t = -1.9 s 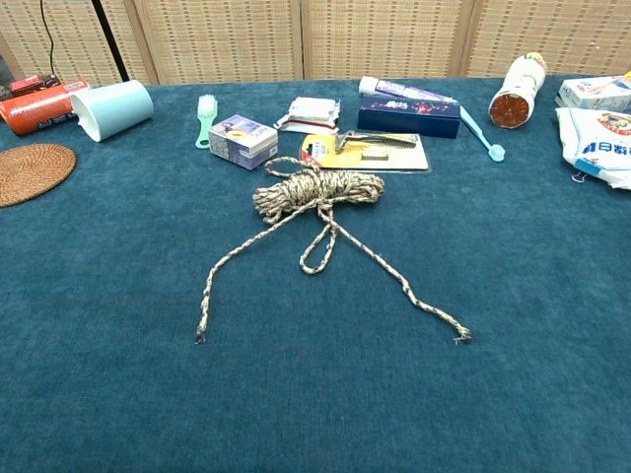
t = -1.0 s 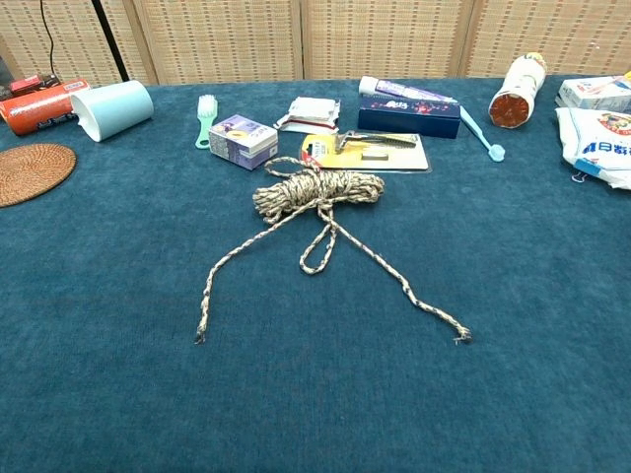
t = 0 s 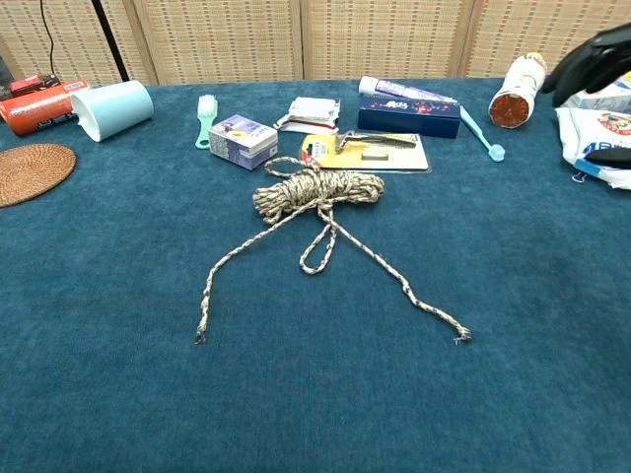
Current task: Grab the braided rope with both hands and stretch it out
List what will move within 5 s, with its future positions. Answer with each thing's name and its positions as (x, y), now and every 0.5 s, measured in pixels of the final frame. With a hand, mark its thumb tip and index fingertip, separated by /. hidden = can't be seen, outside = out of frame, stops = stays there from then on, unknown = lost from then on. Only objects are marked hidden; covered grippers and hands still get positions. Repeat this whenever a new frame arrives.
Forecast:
right robot hand: (589, 157)/(556, 103) (475, 214)/(444, 160) (406, 250)/(379, 197) (382, 265)/(358, 215) (382, 270)/(360, 220) (408, 258)/(388, 213) (428, 229)/(412, 197) (437, 212)/(425, 189) (434, 221)/(426, 202) (430, 231)/(423, 214) (427, 229)/(421, 216)

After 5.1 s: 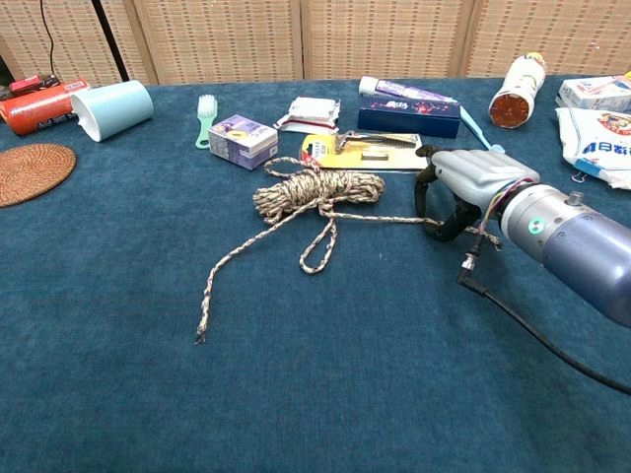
left robot hand: outside outside outside outside outside (37, 215)/(95, 195) (108, 234)/(159, 217) (150, 257)/(195, 237) (184, 274)/(217, 257) (208, 282)/(231, 268) (221, 285)/(242, 272)
right robot hand: (427, 228)/(421, 216) (424, 223)/(421, 215) (423, 225)/(420, 217) (422, 221)/(419, 213) (429, 219)/(426, 210) (436, 222)/(433, 213) (439, 224)/(435, 215) (442, 225)/(439, 216) (448, 227)/(444, 218) (452, 229)/(449, 220) (445, 230)/(441, 221)

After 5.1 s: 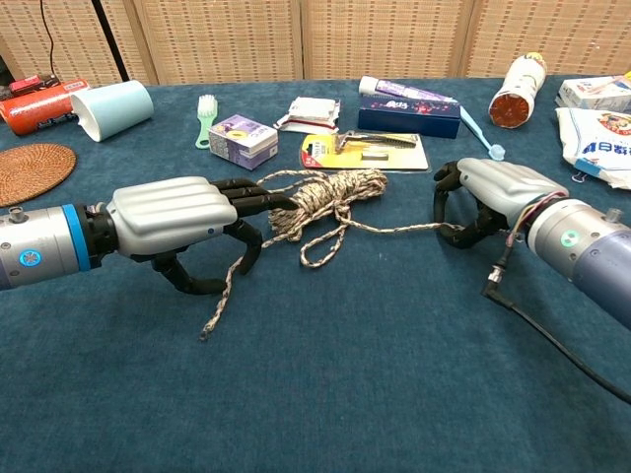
braided rope bundle: (329, 206) (329, 206) (329, 206) (329, 207) (328, 207) (328, 207) (327, 207) (327, 207) (325, 205) (321, 200) (316, 190)
left robot hand: (223, 286)/(244, 272) (224, 286)/(244, 273) (229, 285)/(245, 278) (226, 286)/(235, 281) (220, 287)/(227, 279) (209, 283)/(215, 274) (203, 274)/(211, 267) (198, 269)/(206, 262) (174, 250)/(181, 242) (119, 212)/(127, 203) (66, 178)/(74, 169)
right robot hand: (443, 230)/(439, 221) (442, 229)/(438, 220) (444, 228)/(440, 219) (444, 228)/(440, 219) (442, 228)/(438, 219) (440, 227)/(436, 218) (439, 227)/(435, 218) (439, 225)/(435, 216) (446, 214)/(442, 205) (469, 195)/(466, 186) (497, 174)/(493, 165)

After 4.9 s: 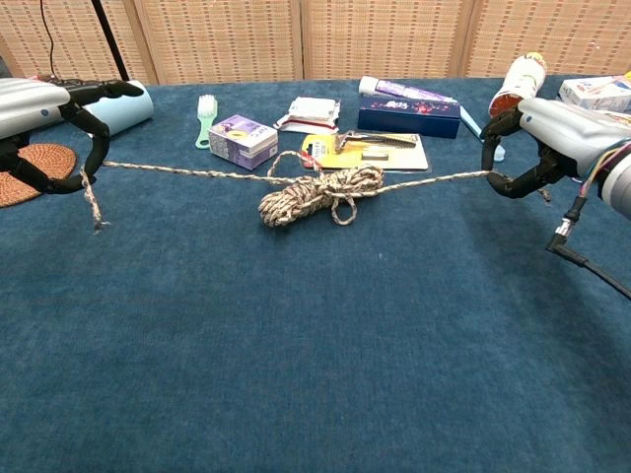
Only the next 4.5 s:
braided rope bundle: (317, 192) (313, 183) (315, 187) (314, 183) (283, 164) (282, 169) (282, 173) (283, 179) stops
left robot hand: (79, 183)/(87, 174) (14, 156)/(21, 146) outside outside outside outside (32, 109)/(67, 72) (29, 139)/(96, 21) outside outside
right robot hand: (491, 177)/(487, 169) (520, 162)/(516, 153) (551, 150)/(548, 141) (599, 134)/(595, 125) outside (611, 117)/(606, 107) (521, 119)/(493, 87) (540, 137)/(517, 42) outside outside

